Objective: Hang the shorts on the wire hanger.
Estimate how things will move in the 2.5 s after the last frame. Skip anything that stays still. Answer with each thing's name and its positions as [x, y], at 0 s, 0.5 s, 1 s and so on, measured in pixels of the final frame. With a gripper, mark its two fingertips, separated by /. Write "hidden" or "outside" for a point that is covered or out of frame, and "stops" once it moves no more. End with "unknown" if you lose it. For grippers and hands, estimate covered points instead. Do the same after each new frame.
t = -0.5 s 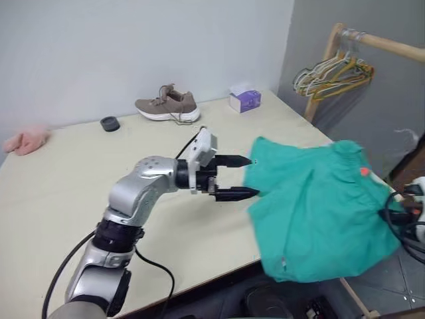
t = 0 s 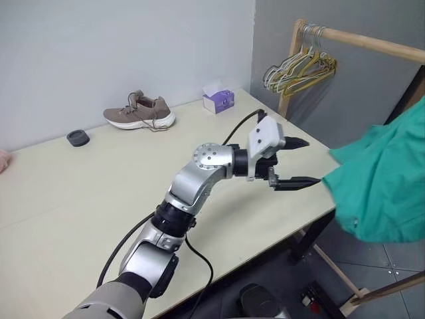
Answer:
green shorts: [393, 177] [404, 174] [401, 178] [402, 183] [391, 189] [415, 241]
left gripper: [309, 144]/[321, 180] [352, 123]/[367, 166] [369, 128]/[384, 172] [366, 131]/[381, 174] [264, 126]/[284, 149] [124, 165]/[157, 165]
right gripper: outside outside outside outside [367, 116]/[336, 126] [256, 146]/[236, 163]

